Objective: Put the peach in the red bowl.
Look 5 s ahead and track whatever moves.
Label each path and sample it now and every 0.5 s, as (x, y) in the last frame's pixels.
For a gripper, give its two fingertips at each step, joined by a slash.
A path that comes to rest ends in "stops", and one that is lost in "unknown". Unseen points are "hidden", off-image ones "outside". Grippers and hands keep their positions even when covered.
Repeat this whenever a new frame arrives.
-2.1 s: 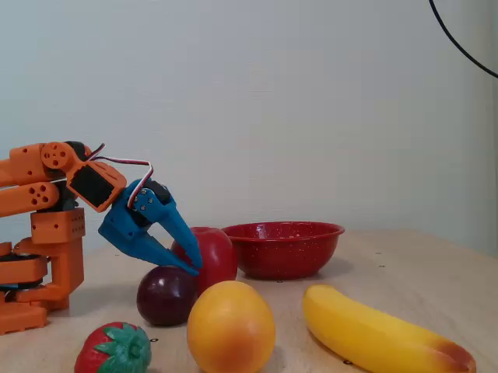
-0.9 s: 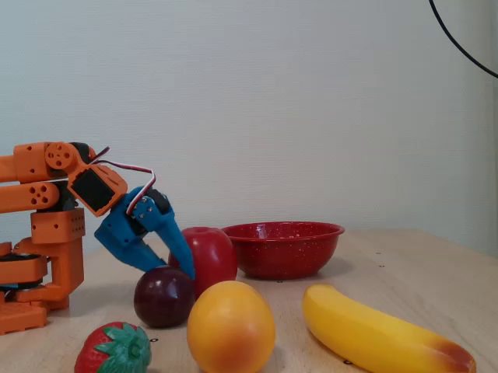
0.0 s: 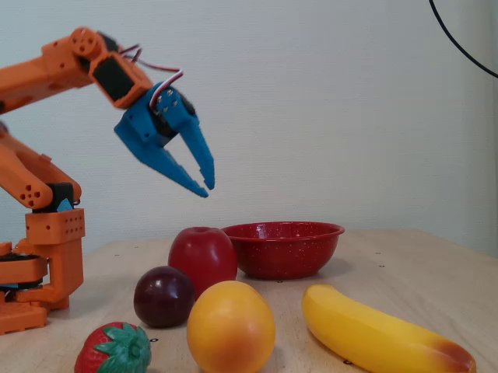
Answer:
blue robot gripper: (206, 195)/(212, 187) (198, 225)/(244, 216) (191, 255)/(277, 244) (182, 292)/(297, 275) (174, 335)/(309, 306) (171, 365)/(317, 327) (175, 371)/(320, 330) (177, 371)/(316, 334) (179, 371)/(303, 345) (187, 364)/(296, 342) (189, 365)/(295, 341)

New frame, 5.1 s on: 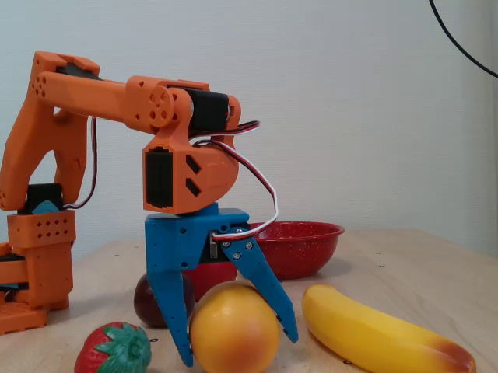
yellow-orange peach: (235, 329) (253, 267) (271, 205) (282, 148) (265, 108) (260, 169) (278, 233) (277, 240) (277, 245) stops
blue robot gripper: (190, 365)/(295, 340) (213, 302)/(310, 275) (237, 239)/(325, 209) (254, 180)/(331, 147) (251, 138)/(300, 99) (242, 191)/(289, 170) (257, 249)/(305, 240) (263, 201)/(303, 187) (261, 169)/(291, 152) (224, 199)/(242, 187) (187, 229)/(192, 221)

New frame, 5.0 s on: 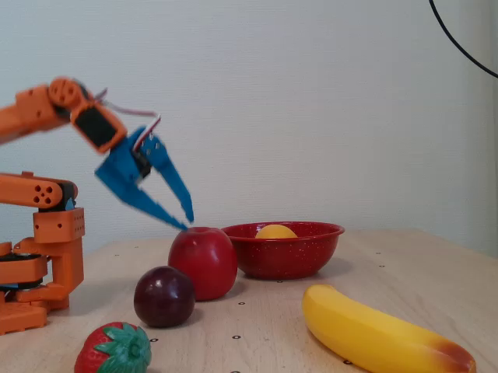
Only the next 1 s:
blue robot gripper: (187, 229)/(192, 221) (192, 246)/(197, 238) (197, 262)/(201, 254)

